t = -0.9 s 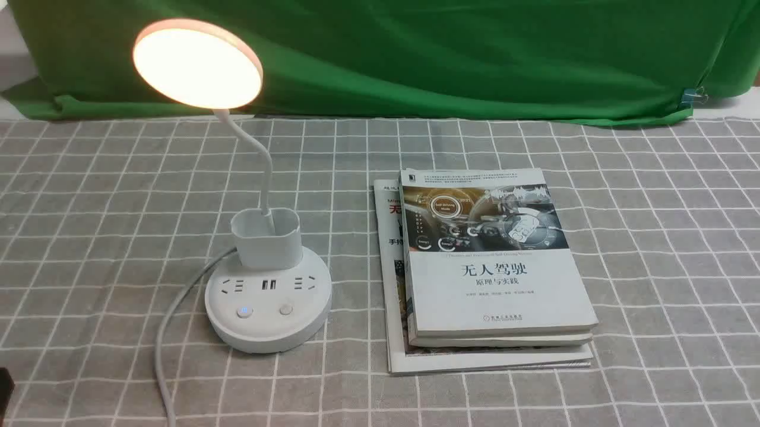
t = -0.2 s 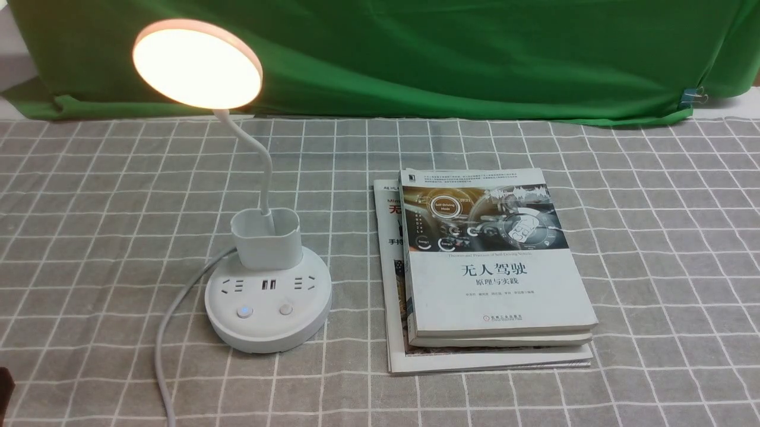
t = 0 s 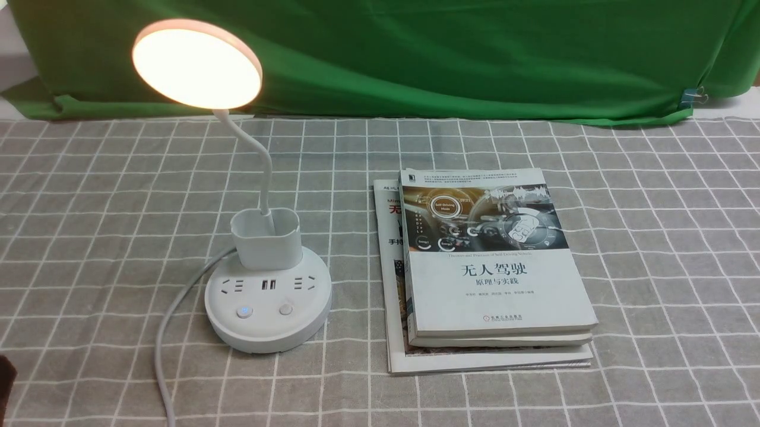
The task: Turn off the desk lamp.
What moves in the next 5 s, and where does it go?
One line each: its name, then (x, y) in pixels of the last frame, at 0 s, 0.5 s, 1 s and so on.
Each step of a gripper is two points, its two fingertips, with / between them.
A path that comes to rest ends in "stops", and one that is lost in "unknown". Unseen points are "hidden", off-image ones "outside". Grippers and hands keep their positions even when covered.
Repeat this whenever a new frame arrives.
robot's left gripper: outside outside outside (162, 318)/(162, 318) (282, 332)/(282, 332) (288, 308)/(288, 308) (281, 295)/(281, 295) (292, 299)/(293, 299) (284, 289)/(284, 289) (284, 304)/(284, 304) (290, 291)/(290, 291)

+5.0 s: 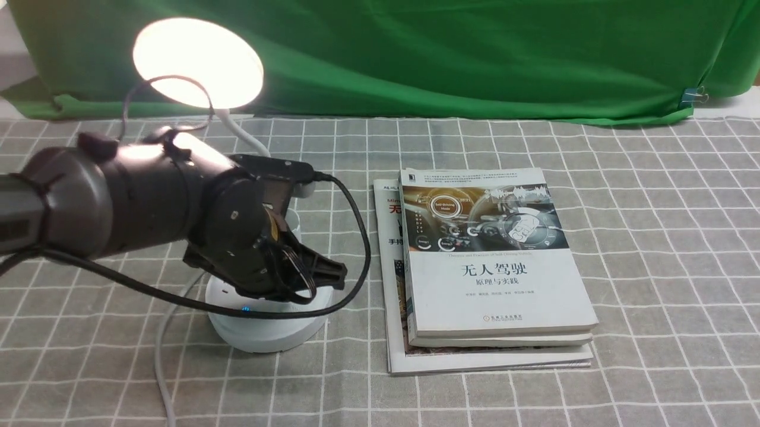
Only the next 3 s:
robot's left gripper: (290, 291)/(290, 291) (300, 297)/(300, 297) (279, 284)/(280, 284) (219, 345)/(220, 345) (174, 312)/(174, 312) (89, 302)/(89, 302) outside

